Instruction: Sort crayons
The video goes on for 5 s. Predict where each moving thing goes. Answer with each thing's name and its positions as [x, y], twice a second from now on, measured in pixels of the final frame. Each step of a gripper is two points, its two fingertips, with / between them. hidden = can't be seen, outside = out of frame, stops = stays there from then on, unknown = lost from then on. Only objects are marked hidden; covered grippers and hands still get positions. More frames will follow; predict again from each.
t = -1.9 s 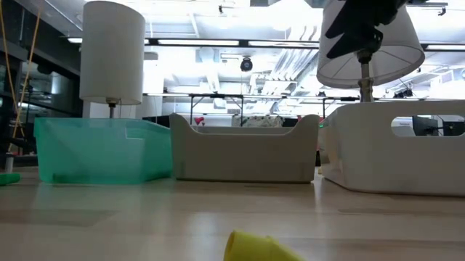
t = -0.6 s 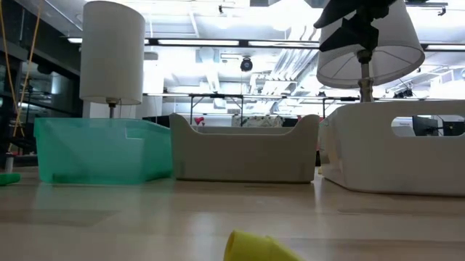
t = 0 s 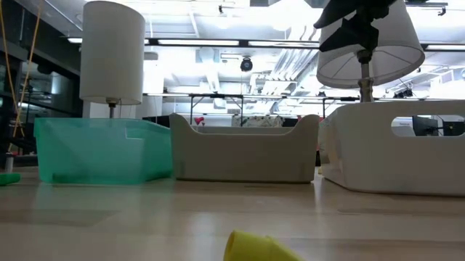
gray crayon: hidden hidden hidden hidden hidden hidden hidden hidden hidden [142, 16] [206, 9]
robot's left gripper: outside outside outside outside outside outside outside outside outside [33, 46]/[33, 46] outside
robot's right gripper: [316, 29]/[321, 49] [317, 30]/[321, 50] [317, 30]/[321, 50] [315, 33]/[319, 50] [316, 34]/[319, 50] [318, 37]/[320, 52] [318, 37]/[320, 52] [317, 38]/[320, 53] [318, 40]/[321, 54] [323, 27]/[323, 42] outside/[302, 2]

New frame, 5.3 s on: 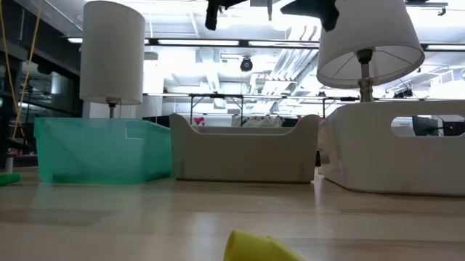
gray crayon: [270, 3] [246, 33] [241, 111] hidden hidden hidden hidden hidden hidden hidden hidden
gray crayon: hidden hidden hidden hidden hidden hidden hidden hidden [315, 46] [283, 29] [261, 78]
robot's left gripper: outside [249, 24]/[249, 24] [246, 111]/[246, 111] [267, 115]/[267, 116] [207, 53]/[208, 37] outside outside outside outside outside outside
robot's right gripper: outside/[282, 12] [286, 15]/[289, 34] [295, 17]/[304, 38] [296, 19]/[306, 40] [329, 67]/[348, 83] [362, 139]/[379, 137] [366, 169]/[382, 169] [378, 175]/[380, 175] [332, 83]/[332, 83] [287, 20]/[287, 20] [269, 89]/[269, 89]

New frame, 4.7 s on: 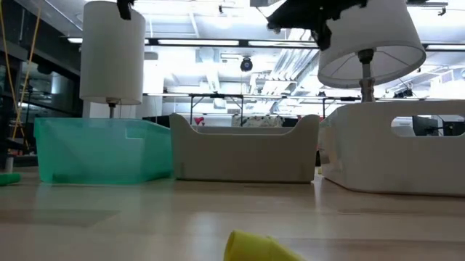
gray crayon: [267, 20] [257, 117] hidden hidden hidden hidden hidden hidden hidden hidden hidden
robot's left gripper: outside outside outside outside [166, 4]/outside outside outside outside [147, 17]/outside outside outside
robot's right gripper: [269, 25]/[269, 25] [265, 122]/[265, 122] [255, 121]/[260, 125] outside/[342, 13] outside/[321, 3] outside outside outside outside outside outside/[310, 6]

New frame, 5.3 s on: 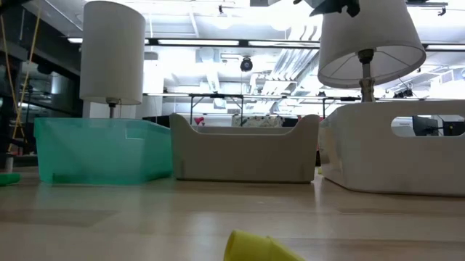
gray crayon: hidden hidden hidden hidden hidden hidden [236, 70] [259, 124] hidden hidden hidden
robot's left gripper: outside outside outside outside outside outside [240, 86]/[240, 86] [248, 142]/[248, 142] [240, 115]/[239, 117] outside outside
robot's right gripper: [295, 3]/[308, 15] [296, 5]/[308, 19] [297, 8]/[310, 21] [297, 9]/[310, 22] [297, 9]/[310, 23] outside/[298, 16] outside/[295, 14] outside/[296, 14] outside/[296, 14] outside/[295, 9] outside/[294, 8]

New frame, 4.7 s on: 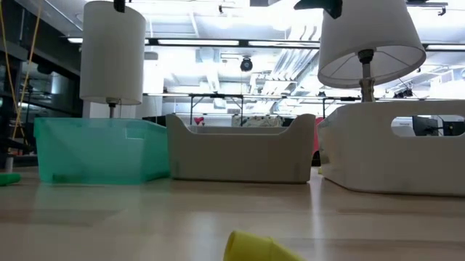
robot's right gripper: outside/[295, 8] outside/[293, 10] [274, 1]/[280, 21] [275, 5]/[281, 25] [279, 11]/[285, 30] [282, 14]/[287, 32] [283, 8]/[285, 27] outside outside outside outside

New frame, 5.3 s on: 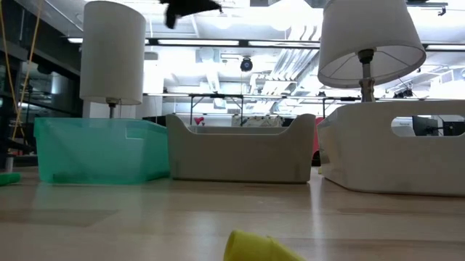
gray crayon: hidden hidden [242, 107] [239, 124] [239, 124] hidden hidden hidden hidden hidden hidden
robot's left gripper: [221, 4]/outside [170, 7]/outside [156, 8]/outside stops
robot's right gripper: outside outside [235, 106]/[235, 106] [234, 125]/[234, 125] [234, 128]/[234, 127] [237, 128]/[237, 127] [263, 55]/[263, 63] [330, 21]/[330, 42] outside outside outside

